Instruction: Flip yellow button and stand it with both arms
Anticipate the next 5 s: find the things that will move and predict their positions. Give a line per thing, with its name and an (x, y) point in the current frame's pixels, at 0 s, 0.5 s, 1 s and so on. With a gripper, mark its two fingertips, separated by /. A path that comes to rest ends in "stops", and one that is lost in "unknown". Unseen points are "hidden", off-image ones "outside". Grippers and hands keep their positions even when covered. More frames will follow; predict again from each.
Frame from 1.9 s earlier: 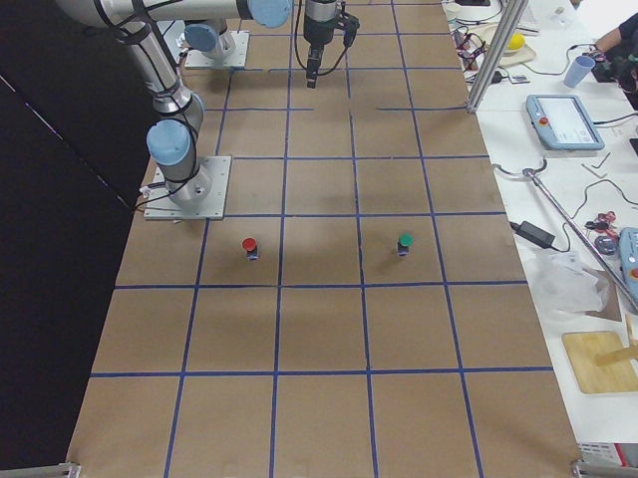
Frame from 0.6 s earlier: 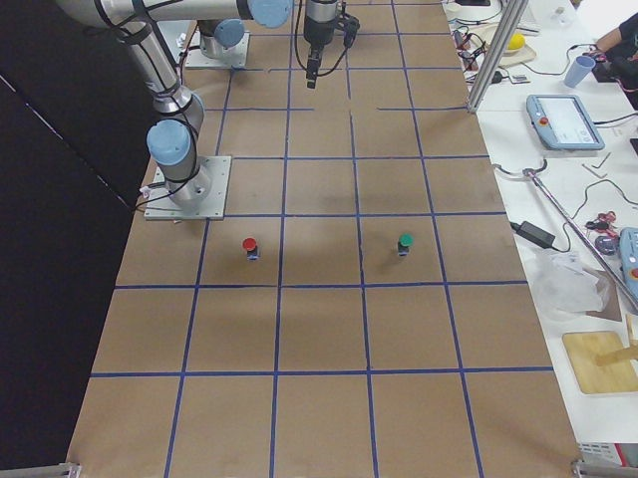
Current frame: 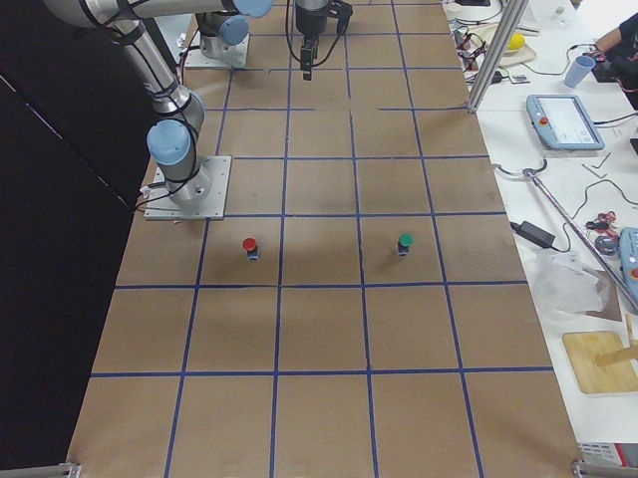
black robot gripper: (307, 80)/(306, 73) (304, 82)/(303, 75) (301, 85)/(300, 78) (301, 85)/(299, 78) (305, 84)/(302, 77) (308, 75)/(304, 67) (313, 46)/(309, 38) (310, 27)/(306, 20) (305, 14)/(300, 7) outside outside

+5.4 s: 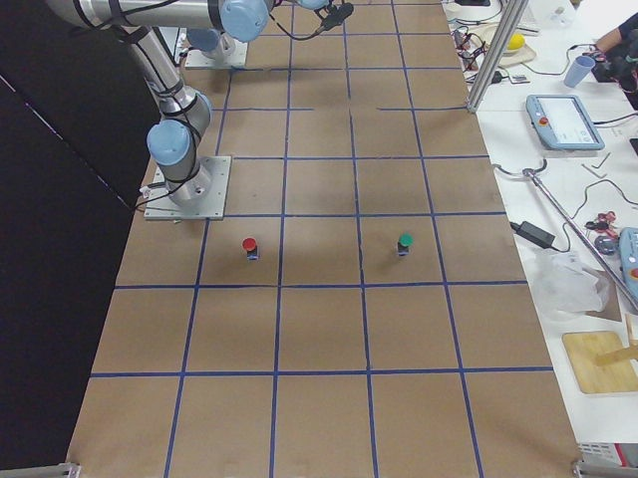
yellow push button: hidden hidden hidden hidden (343, 78) (340, 108) (335, 159) (330, 210) (327, 235) (326, 239) (325, 243)
black robot gripper: outside outside outside (310, 13)/(306, 9) (330, 61)/(326, 57) (337, 111)/(333, 107) (333, 162)/(332, 158) (329, 213)/(331, 209) (326, 238)/(330, 234) (324, 242)/(328, 238) (322, 247)/(327, 242)

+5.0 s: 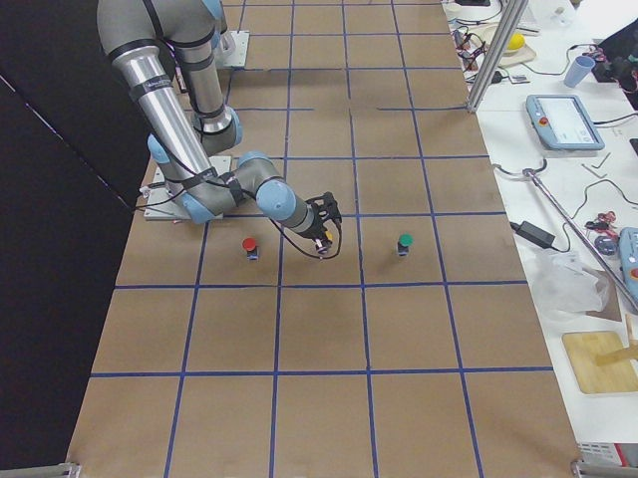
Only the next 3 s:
black robot gripper: (322, 246)/(327, 242) (320, 254)/(325, 240) (322, 250)/(324, 234) (324, 209)/(324, 197) (323, 140)/(323, 131) (322, 94)/(322, 87) (318, 97)/(318, 90)

